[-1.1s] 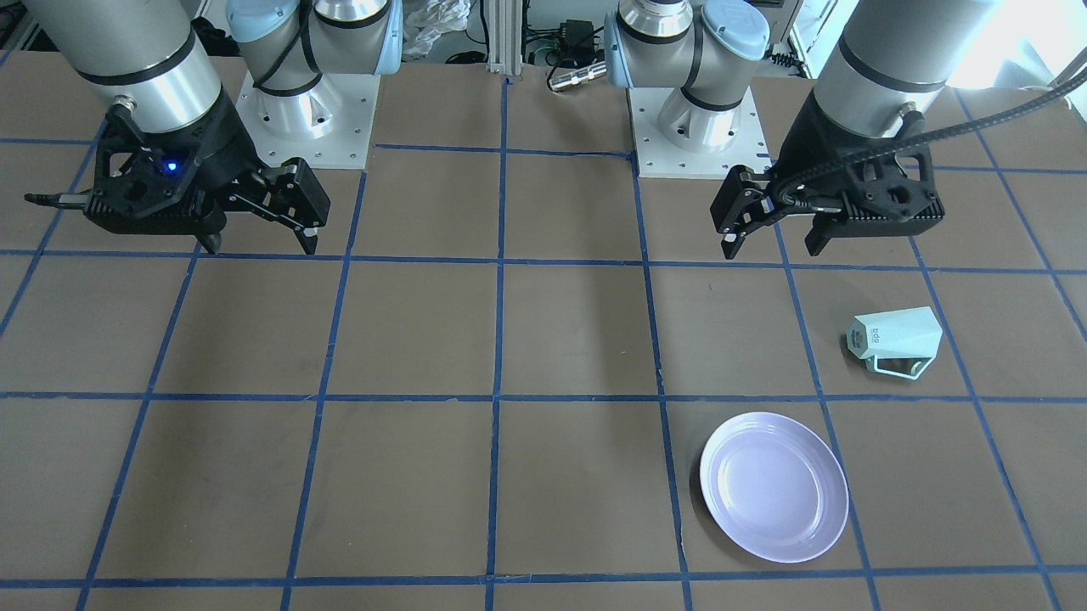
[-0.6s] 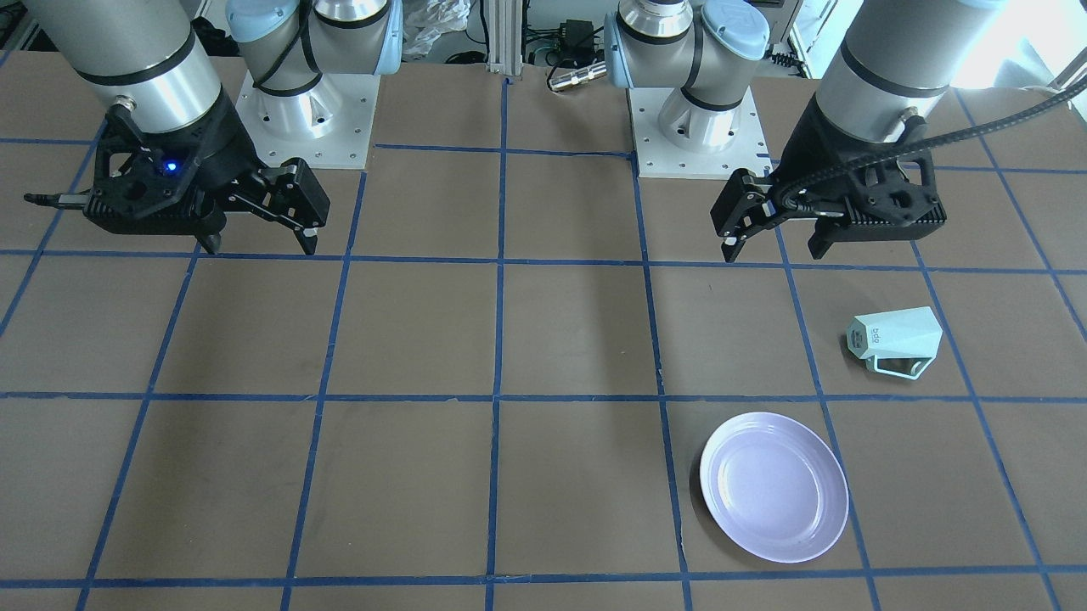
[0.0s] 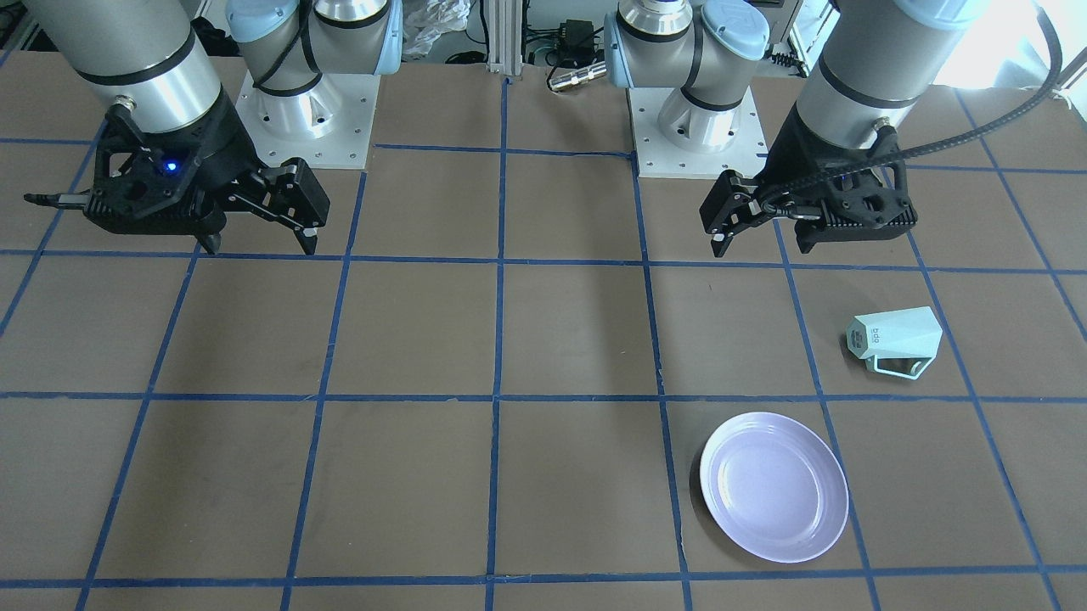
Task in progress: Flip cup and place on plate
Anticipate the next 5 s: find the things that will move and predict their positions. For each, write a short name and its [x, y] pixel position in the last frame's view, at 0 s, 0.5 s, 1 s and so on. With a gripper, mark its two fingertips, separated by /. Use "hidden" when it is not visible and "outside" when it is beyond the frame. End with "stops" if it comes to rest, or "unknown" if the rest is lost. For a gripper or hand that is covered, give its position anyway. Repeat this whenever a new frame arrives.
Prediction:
robot's left gripper: [797, 249]/[719, 252] [864, 246]/[791, 256] [946, 240]/[880, 243] [1000, 258]/[944, 252] [998, 279]/[955, 273] [965, 307]/[939, 302] [945, 327]/[929, 321] [919, 328]/[913, 322] [906, 330]/[904, 325] [904, 315]/[904, 315] [921, 301]/[920, 300]

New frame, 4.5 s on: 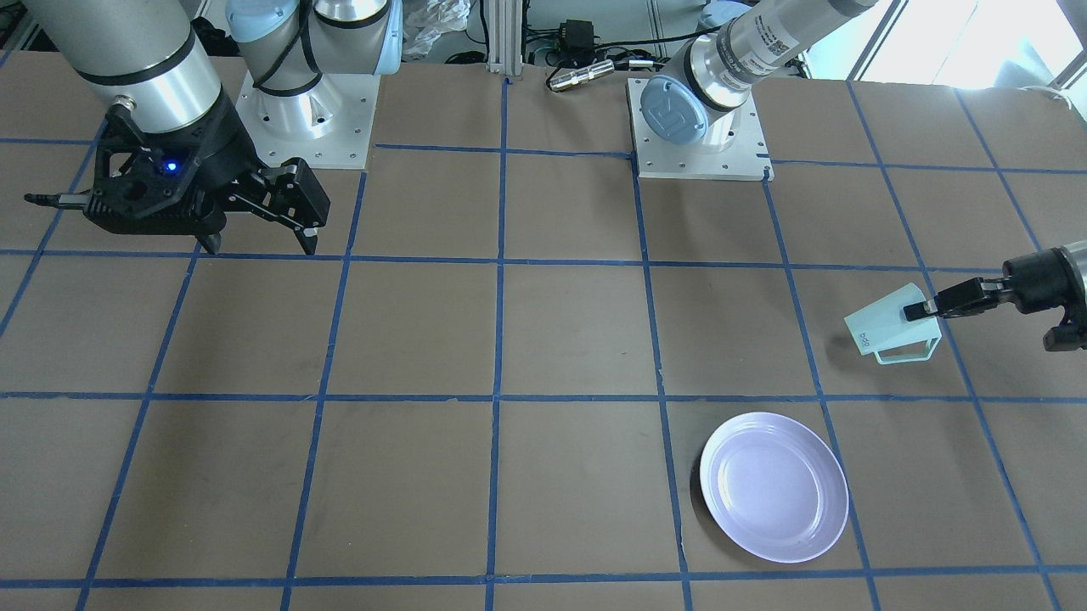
mint green faceted cup: [893, 322] [890, 342] [886, 362] [850, 408] [804, 464] [791, 472] stops
robot's left gripper: [905, 315]/[904, 314] [921, 300]/[920, 300] [888, 330]/[886, 329] [834, 388]/[831, 386] [789, 439]/[786, 437] [773, 447]/[770, 446] [766, 448]/[763, 447] [781, 445]/[751, 427] [820, 382]/[746, 360] [831, 288]/[747, 278] [799, 239]/[715, 233]

